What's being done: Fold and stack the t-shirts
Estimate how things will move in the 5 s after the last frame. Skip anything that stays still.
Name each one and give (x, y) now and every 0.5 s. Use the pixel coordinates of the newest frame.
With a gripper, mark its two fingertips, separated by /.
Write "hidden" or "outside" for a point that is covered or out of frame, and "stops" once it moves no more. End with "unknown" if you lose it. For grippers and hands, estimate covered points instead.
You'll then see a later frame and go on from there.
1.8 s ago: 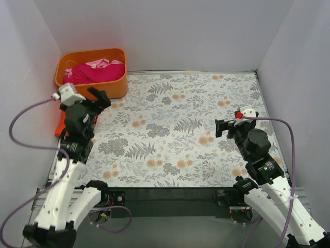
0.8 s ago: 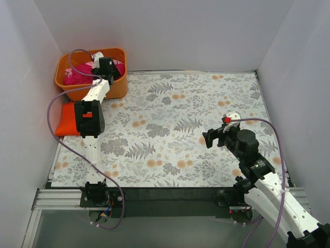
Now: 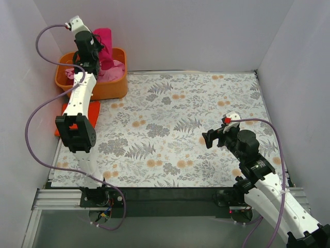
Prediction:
magenta t-shirt: (103, 51) (138, 88) (173, 124) (202, 154) (202, 154) (199, 154) (196, 154) (195, 154) (195, 153) (195, 153) (190, 137)
robot's left gripper: (94, 40)/(97, 39) (115, 37)/(117, 36) (176, 60)/(178, 60) (157, 139)/(171, 139) (152, 141)/(165, 141) (149, 141)/(162, 140) (140, 140)/(153, 138) (148, 150)/(163, 148) (169, 147)/(183, 149) (172, 153)/(181, 155) (154, 128)/(156, 128)
robot's right gripper: (203, 132)/(221, 124) (203, 132)/(221, 124) (212, 123)/(233, 116) (209, 123)/(230, 117) (202, 140)/(215, 138) (192, 152)/(193, 152) (154, 129)/(163, 124) (203, 134)/(214, 133) (204, 134)/(214, 133) (203, 136)/(211, 136) (213, 123)/(214, 123)

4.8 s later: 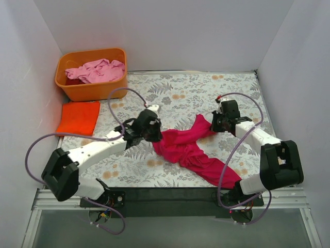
magenta t-shirt: (195, 152) (182, 115) (168, 91) (174, 112) (180, 132) stops
robot's left gripper: (160, 136)/(162, 136) (132, 83)/(134, 83) (103, 50)/(106, 50) (143, 30)/(146, 31) (162, 81)/(172, 84) (146, 80)/(162, 80) (132, 138)/(148, 137) (120, 130)/(133, 130) (121, 130)/(130, 127) (124, 132)/(131, 128) (124, 132)/(130, 129)
robot's right gripper: (211, 128)/(212, 128) (226, 85)/(227, 85) (240, 78)/(241, 78) (236, 89)/(237, 89) (235, 108)/(236, 108) (220, 105)/(232, 107) (199, 135)/(209, 133) (188, 141)/(193, 139) (188, 142)/(193, 140) (189, 144)/(193, 142) (190, 145)/(195, 143)

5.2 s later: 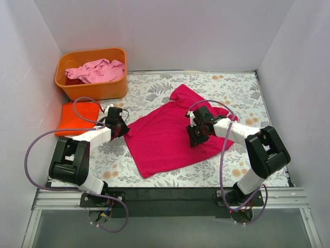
robot's left gripper: (125, 131)/(127, 130) (115, 121)/(116, 120) (114, 120)/(119, 117) (107, 116)/(119, 109) (107, 130)/(120, 124) (109, 133)/(121, 126) (110, 135)/(121, 130) (108, 134)/(120, 129) (111, 136)/(123, 132) (116, 138)/(124, 136) (119, 137)/(125, 136)
robot's right gripper: (191, 146)/(195, 144) (194, 150)/(199, 148) (194, 153)/(199, 151) (163, 150)/(167, 144) (150, 168)/(151, 162) (158, 188)/(157, 184) (151, 165)/(152, 160) (141, 155)/(142, 151) (144, 163)/(145, 159) stops

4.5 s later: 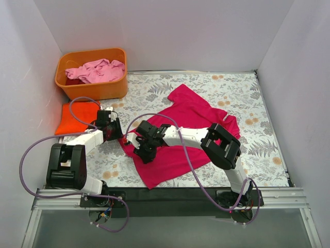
magenta t-shirt: (179, 136) (179, 136) (179, 136) (179, 136) (179, 139) (180, 143) (181, 146) (181, 148) (181, 148) (181, 148) (177, 139)
robot's left gripper: (117, 137)/(123, 135) (120, 137)/(125, 136) (120, 134)/(122, 134) (119, 133)/(121, 132) (119, 133)/(121, 132) (120, 133)/(122, 133) (119, 133)/(121, 133) (119, 133)/(121, 133) (119, 133)/(121, 133) (119, 133)/(121, 133) (115, 126)/(117, 126)
robot's right gripper: (144, 164)/(145, 161) (145, 163)/(146, 160) (152, 149)/(155, 144) (191, 113)/(196, 112) (203, 136)/(209, 135) (206, 139)/(213, 138) (205, 111)/(210, 109) (207, 114)/(212, 113) (203, 114)/(208, 112) (196, 110)/(200, 109) (200, 104)/(201, 103)

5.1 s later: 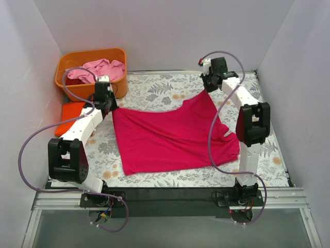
magenta t-shirt: (176, 136) (185, 68) (170, 81) (175, 114) (179, 134) (179, 132) (178, 131) (178, 133) (179, 137) (179, 141) (179, 142)
robot's left gripper: (112, 106)/(114, 105) (94, 54)/(97, 54) (63, 46)/(66, 46) (93, 53)/(96, 53) (119, 102)/(121, 102) (123, 90)/(124, 90) (124, 91)/(126, 91) (122, 95)/(124, 94) (123, 107)/(124, 106) (123, 111)/(124, 111) (124, 121)/(127, 120)
robot's right gripper: (206, 90)/(206, 89) (251, 29)/(253, 29) (285, 40)/(287, 39) (261, 34)/(262, 34) (221, 84)/(222, 83) (223, 80)/(224, 79) (224, 79)/(225, 79) (226, 85)/(227, 85) (227, 101)/(228, 101) (229, 110)/(230, 110) (227, 127)/(230, 127)

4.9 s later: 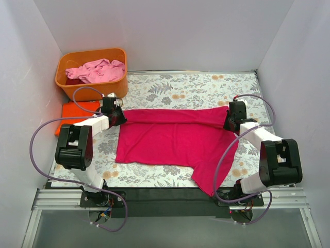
robot's left gripper: (124, 121)/(126, 120) (116, 116)/(129, 110) (119, 115)/(131, 109) (123, 113)/(127, 111) (123, 112)/(124, 112) (118, 111)/(130, 105) (122, 124)/(132, 117) (127, 124)/(131, 121) (125, 122)/(127, 121) (122, 125)/(124, 124) (122, 125)/(124, 125)
robot's right gripper: (228, 126)/(229, 127) (226, 109)/(235, 110) (227, 106)/(234, 108) (225, 109)/(231, 110) (233, 111)/(234, 111) (228, 106)/(235, 108) (229, 108)/(236, 111) (229, 111)/(236, 113) (231, 115)/(237, 117) (233, 116)/(238, 117) (230, 106)/(235, 108)

